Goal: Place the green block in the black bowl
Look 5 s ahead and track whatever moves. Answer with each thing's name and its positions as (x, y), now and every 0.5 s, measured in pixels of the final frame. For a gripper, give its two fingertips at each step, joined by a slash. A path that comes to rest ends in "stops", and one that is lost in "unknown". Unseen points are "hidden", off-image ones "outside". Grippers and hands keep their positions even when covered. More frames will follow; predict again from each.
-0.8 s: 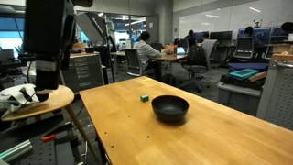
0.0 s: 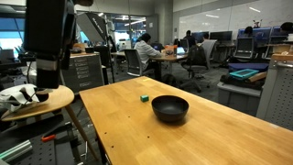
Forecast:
green block: (145, 98) (145, 98) (145, 98) (145, 98) (145, 98) (145, 98) (145, 98) (145, 98) (145, 98) (146, 98) (149, 93)
gripper: (46, 87)/(60, 70) (64, 84)/(71, 70) (111, 78)/(106, 71) (128, 81)/(122, 75) (138, 84)/(132, 78) (143, 89)/(137, 83) (145, 92)/(139, 86) (146, 97)/(139, 91) (147, 101)/(141, 96) (147, 101)/(144, 99) (151, 96)/(147, 94)

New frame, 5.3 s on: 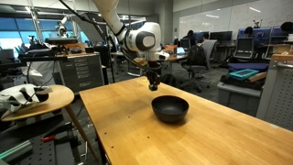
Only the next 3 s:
green block: (153, 88) (165, 84) (168, 92) (170, 101) (168, 109) stops
gripper: (155, 90)/(152, 88) (168, 87)/(165, 84) (174, 94)/(171, 91) (171, 106)/(169, 103) (171, 113)/(168, 107) (179, 105)/(174, 97) (179, 94)/(173, 87)

